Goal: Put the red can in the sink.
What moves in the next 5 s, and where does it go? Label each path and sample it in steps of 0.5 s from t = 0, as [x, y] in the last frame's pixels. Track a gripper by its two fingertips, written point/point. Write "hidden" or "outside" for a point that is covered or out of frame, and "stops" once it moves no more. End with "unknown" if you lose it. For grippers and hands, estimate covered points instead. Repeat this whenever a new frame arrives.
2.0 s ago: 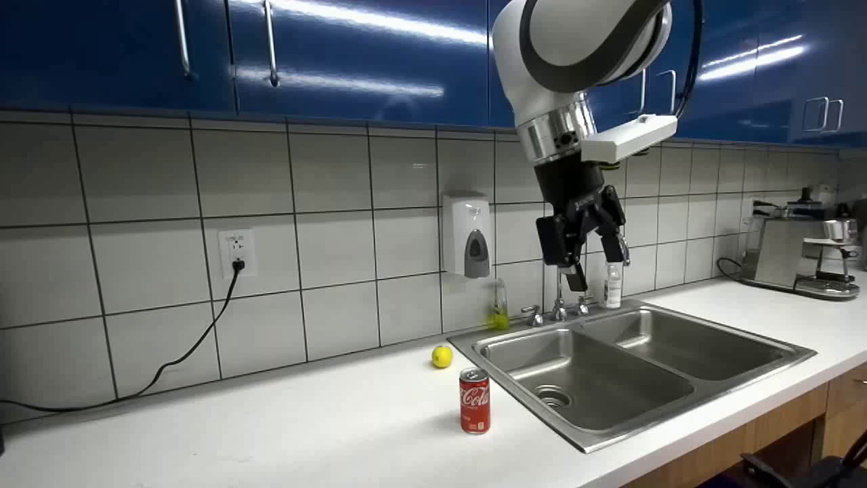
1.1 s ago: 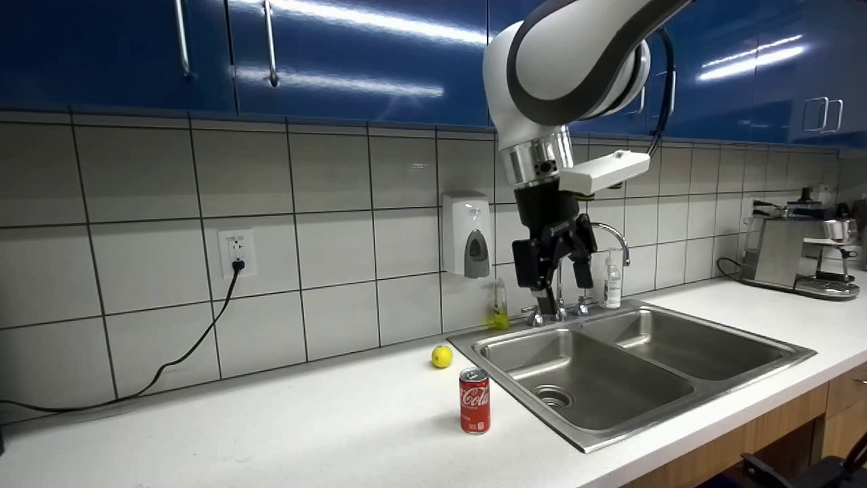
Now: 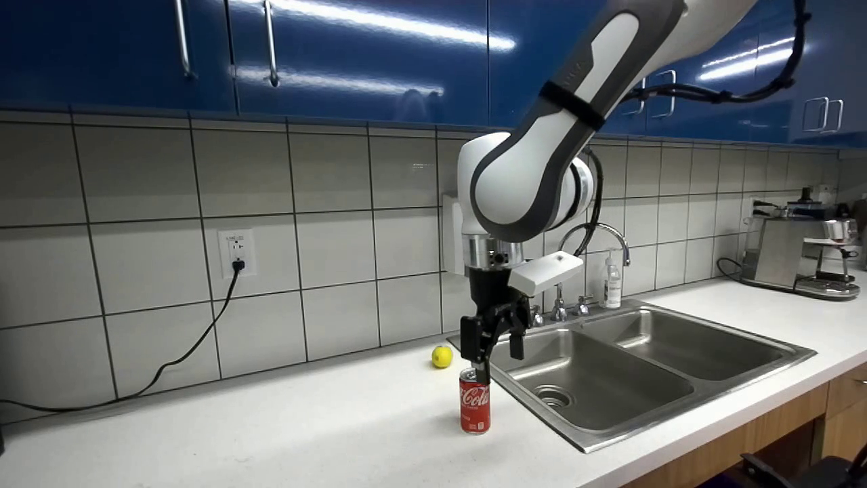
red cola can: [474, 401] [474, 401] [474, 401] [474, 401] [474, 401] [475, 401] [475, 400] [476, 396] [476, 390] [477, 384] [488, 367]
gripper: [513, 357]/[485, 381] [503, 363]/[478, 388] [494, 365]/[469, 388] [491, 365]/[467, 388] [488, 367]/[464, 389] [487, 371]/[463, 393] [486, 375]/[462, 397] [482, 382]/[465, 397] [485, 383]/[466, 398] [484, 371]/[464, 385] [492, 351]/[471, 363]

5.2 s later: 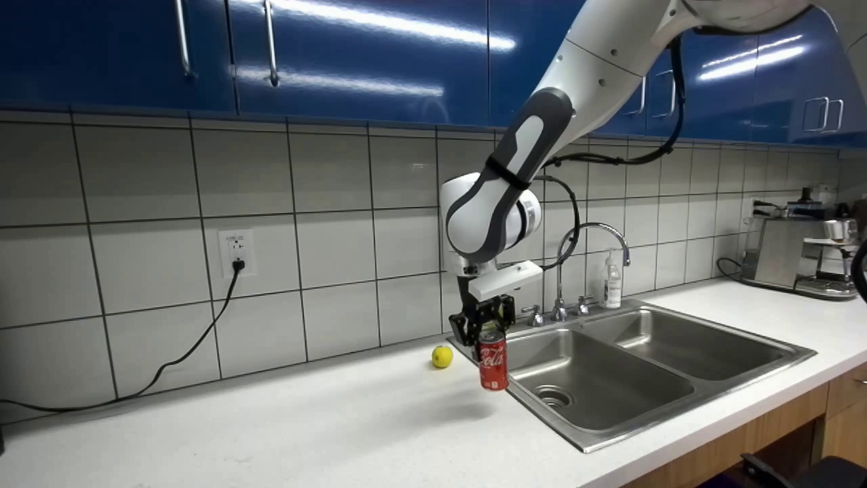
red cola can: [493, 361] [524, 344] [565, 339] [594, 349] [605, 361] [606, 365] [608, 368] [604, 372] [596, 375] [594, 383] [595, 393]
gripper: [500, 347]/[478, 359] [531, 332]/[509, 342] [574, 326]/[551, 335] [608, 336]/[582, 345] [616, 353]/[590, 361] [618, 357]/[593, 365] [618, 357]/[593, 365] [616, 360]/[591, 369] [606, 363]/[581, 370] [606, 374]/[581, 379] [605, 383]/[581, 388]

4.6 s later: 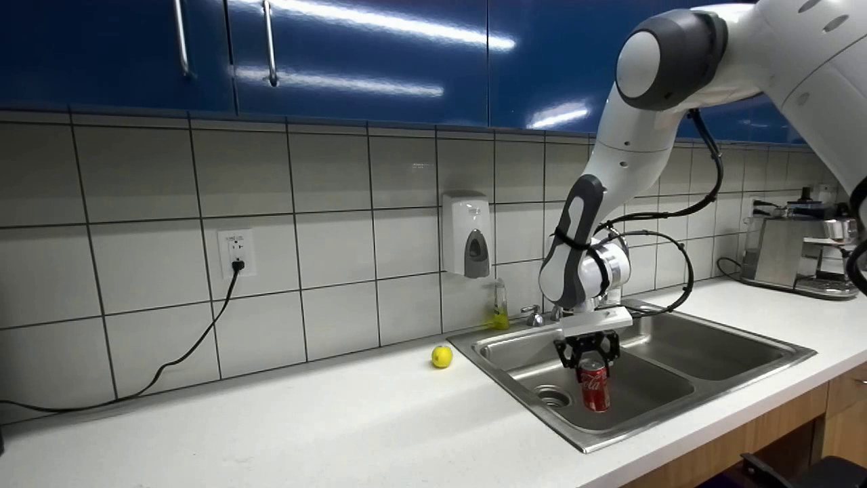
red cola can: [593, 385] [596, 395] [597, 403] stops
gripper: [605, 375]/[581, 380] [606, 386]/[582, 391] [608, 395]/[584, 399] [606, 396]/[582, 399] [611, 395]/[580, 399] [619, 391]/[583, 395] [617, 387]/[581, 392] [609, 374]/[573, 380] [612, 361]/[580, 372] [623, 354]/[593, 367] [649, 354]/[620, 371]

